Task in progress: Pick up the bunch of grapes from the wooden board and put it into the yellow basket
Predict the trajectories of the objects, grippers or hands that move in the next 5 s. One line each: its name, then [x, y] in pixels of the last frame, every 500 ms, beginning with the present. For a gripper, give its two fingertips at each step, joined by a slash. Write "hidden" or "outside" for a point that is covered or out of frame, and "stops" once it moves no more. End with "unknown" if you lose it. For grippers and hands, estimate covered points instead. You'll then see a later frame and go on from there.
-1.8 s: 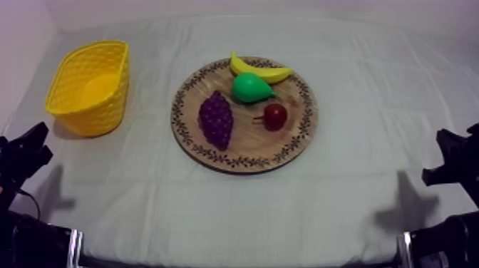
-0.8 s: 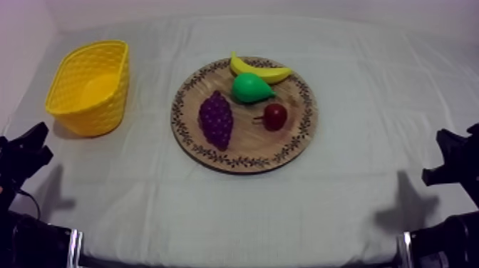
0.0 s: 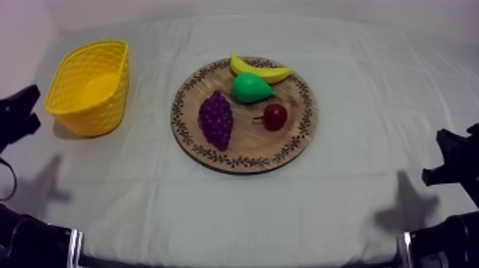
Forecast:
robot's left gripper: [39, 98]/[39, 98] [61, 28]/[61, 28] outside [186, 4]/[186, 4] [220, 59]/[220, 59] [213, 77]/[213, 77] [207, 72]/[207, 72] [198, 78]/[199, 79] [175, 81]/[219, 84] [170, 86]/[226, 90] [183, 107]/[234, 115]

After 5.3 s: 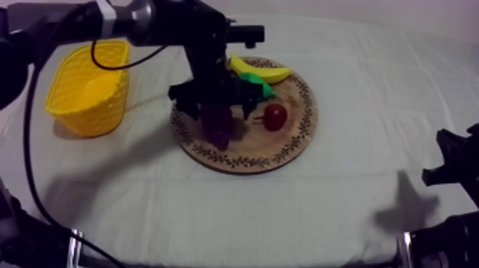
purple bunch of grapes: [217, 121] [216, 122] [216, 122] [216, 122] [212, 116] [190, 107] [121, 94] [88, 73] [88, 64] [86, 72] [92, 87]
robot's left gripper: [194, 113]/[242, 123] [193, 109]/[240, 118] [193, 110]/[238, 121] [200, 112]/[232, 119] [199, 110]/[232, 117] [177, 94]/[214, 99] [106, 88]/[142, 86] [74, 74]/[107, 66] [74, 67]/[105, 59] [73, 74]/[102, 66] [66, 76]/[109, 63]

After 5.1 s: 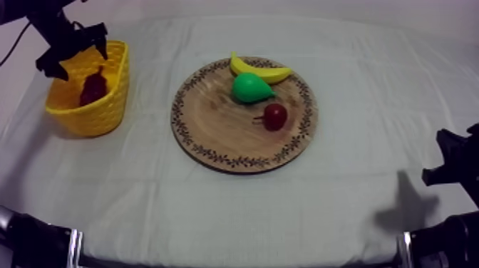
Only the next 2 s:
purple bunch of grapes: [94, 90] [89, 93] [84, 97] stops
robot's left gripper: [66, 77]/[109, 64] [77, 80]/[99, 74] [79, 98]/[80, 98] [58, 149]/[60, 149] [51, 138]/[51, 138]

